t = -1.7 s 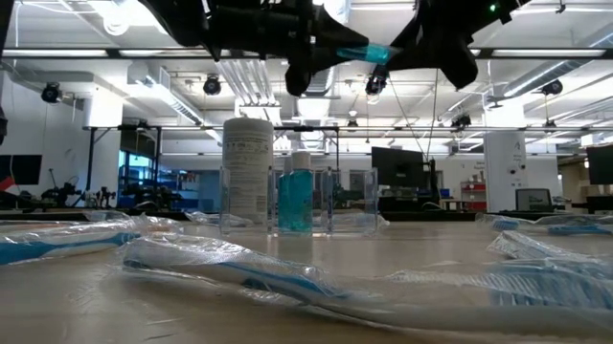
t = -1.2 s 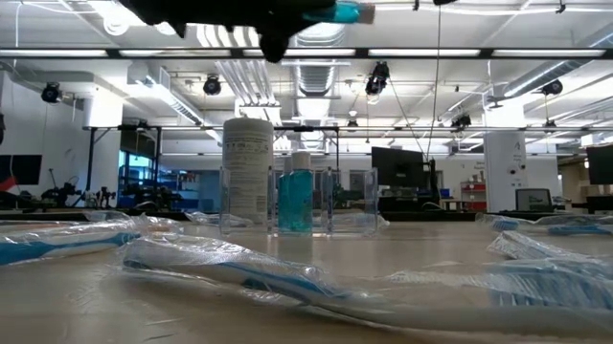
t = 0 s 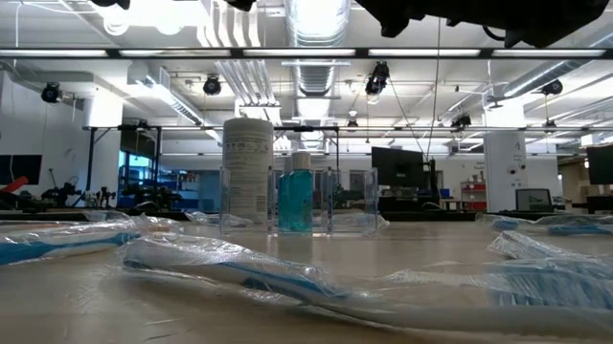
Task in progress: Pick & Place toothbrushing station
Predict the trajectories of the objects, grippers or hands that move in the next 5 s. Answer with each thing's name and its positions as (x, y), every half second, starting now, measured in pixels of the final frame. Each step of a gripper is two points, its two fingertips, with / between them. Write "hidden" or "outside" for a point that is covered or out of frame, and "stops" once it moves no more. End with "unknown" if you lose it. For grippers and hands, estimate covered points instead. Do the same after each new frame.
small blue mouthwash bottle: hidden hidden hidden hidden (364, 31) (371, 41) (344, 79) (317, 108) (311, 129) (306, 153) (301, 175)
small blue mouthwash bottle: (301, 193) (301, 193) (301, 193) (301, 193) (301, 193) (301, 193) (301, 193) (301, 193) (296, 193) (289, 193) (283, 193)
robot's left gripper: outside outside outside outside outside (205, 3)/outside (183, 50)/(182, 49) (173, 49)/(171, 48) (172, 50)/(171, 49) (170, 55)/(168, 54) (171, 67)/(169, 66)
robot's right gripper: outside outside outside outside outside (405, 18)/(400, 24) (356, 71)/(349, 72) (328, 91)/(321, 92) (322, 110)/(315, 110) (317, 143)/(310, 143) (310, 154)/(303, 154)

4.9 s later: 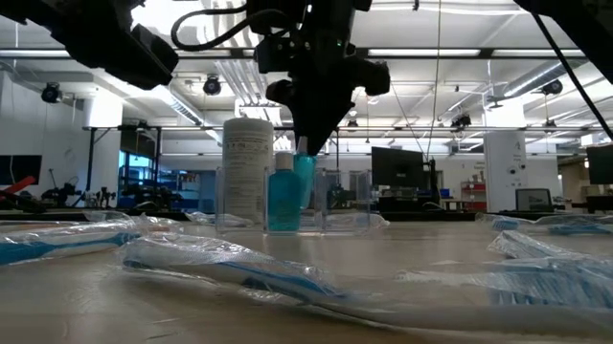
small blue mouthwash bottle: (302, 173) (299, 183) (296, 192) (297, 193) (297, 193) (298, 193) (295, 193) (287, 193) (286, 193) (296, 193) (296, 193)
small blue mouthwash bottle: (284, 193) (280, 193) (277, 193) (277, 193) (277, 193) (278, 193) (277, 193) (270, 193) (268, 193) (276, 193) (275, 193)
clear plastic organizer: (293, 201) (289, 201) (285, 201) (285, 201) (285, 201) (287, 201) (283, 201) (273, 200) (272, 200) (279, 201) (279, 201)
robot's left gripper: (167, 71)/(165, 69) (173, 65)/(171, 64) (175, 66)/(173, 65) (180, 119)/(180, 119) (191, 155)/(191, 155) (211, 181)/(211, 181) (197, 187)/(197, 187) (204, 191)/(204, 191) (206, 192)/(207, 192) (206, 186)/(209, 186) (200, 181)/(203, 182)
robot's right gripper: (310, 153)/(303, 152) (304, 166)/(297, 165) (298, 163)/(288, 161) (337, 108)/(330, 111) (371, 104)/(370, 105) (388, 147)/(388, 148) (355, 185)/(355, 185) (343, 187)/(343, 187) (344, 186)/(344, 186) (358, 171)/(358, 171) (366, 183)/(366, 183)

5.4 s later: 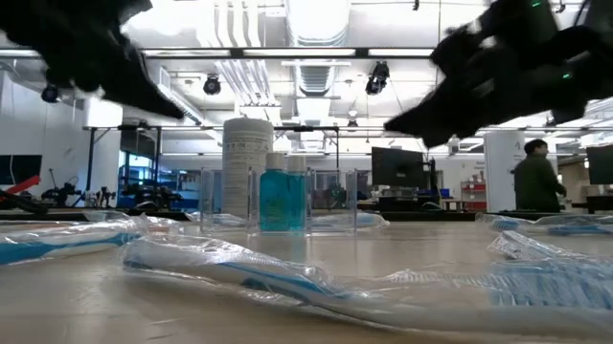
robot's left gripper: (184, 106)/(184, 106) outside (122, 49)/(122, 49) (122, 88)/(122, 87) (122, 89)/(122, 89) (123, 86)/(122, 86) (121, 90)/(119, 90) (120, 92)/(119, 91) stops
robot's right gripper: (384, 125)/(384, 125) (449, 52)/(449, 53) (476, 52)/(475, 52) (478, 82)/(477, 82) (477, 80)/(477, 81) (479, 82)/(478, 82) outside outside outside outside outside

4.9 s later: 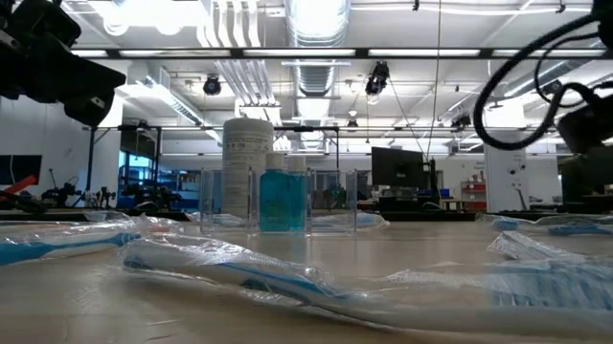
small blue mouthwash bottle: hidden (473, 231) (419, 199) (330, 145) (281, 103) (266, 90) (260, 83) (258, 80) (257, 77) (258, 75) (261, 73)
robot's left gripper: (120, 96)/(118, 95) (121, 91)/(120, 90) (111, 95)/(110, 95) (123, 77)/(116, 72) (198, 46)/(189, 19) (226, 67)/(226, 39) (241, 74)/(242, 49) (243, 52)/(242, 32) (245, 57)/(245, 37) (245, 60)/(246, 42) (246, 57)/(246, 49)
robot's right gripper: outside (541, 246)/(529, 242) (380, 219)/(373, 216) (296, 150)/(296, 147) (266, 101)/(269, 96) (250, 86)/(253, 81) (239, 75)/(243, 70) (246, 77)/(249, 72) (243, 71)/(247, 65) (245, 68)/(249, 62) (245, 66)/(250, 60)

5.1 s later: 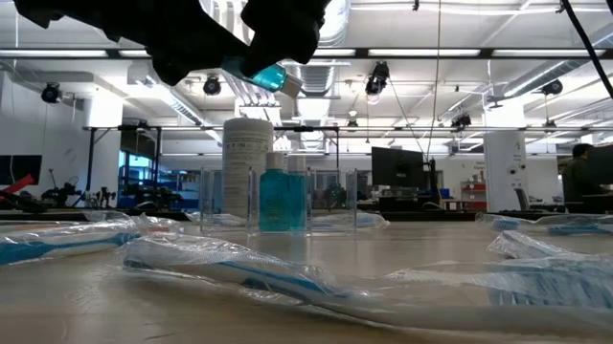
small blue mouthwash bottle: (262, 73) (259, 46) (197, 23) (188, 23) (192, 26) (197, 15) (202, 3) (205, 1) (213, 2) (219, 9) (221, 10)
robot's left gripper: (246, 57)/(247, 49) (240, 27)/(240, 19) (180, 10)/outside (171, 10)/(165, 2) (174, 10)/(167, 3) outside outside outside outside outside outside
robot's right gripper: (246, 64)/(250, 58) (287, 16)/(289, 9) outside outside outside (271, 2)/(267, 21) (249, 14)/(252, 30) (248, 4)/(248, 21) outside/(249, 16) outside/(249, 21) outside/(250, 22)

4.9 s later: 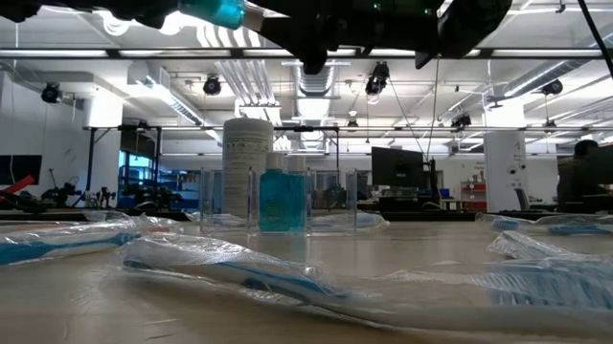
small blue mouthwash bottle: (221, 10) (221, 11) (222, 11) (221, 11) (221, 11) (259, 38) (330, 39) (317, 76) (313, 86) (308, 95) (305, 119)
robot's left gripper: outside outside outside outside outside outside (146, 72)/(144, 71) (133, 96)/(131, 95) (125, 111)/(124, 109) (124, 125)/(122, 124) (124, 127)/(122, 126)
robot's right gripper: outside/(250, 21) (249, 5)/(251, 28) (249, 10)/(250, 27) (248, 16)/(249, 24) (248, 15)/(249, 23) (285, 35)/(284, 42) (353, 28)/(350, 33) (335, 57)/(332, 60) (306, 78)/(302, 80) (327, 76)/(321, 78) (322, 90)/(315, 92)

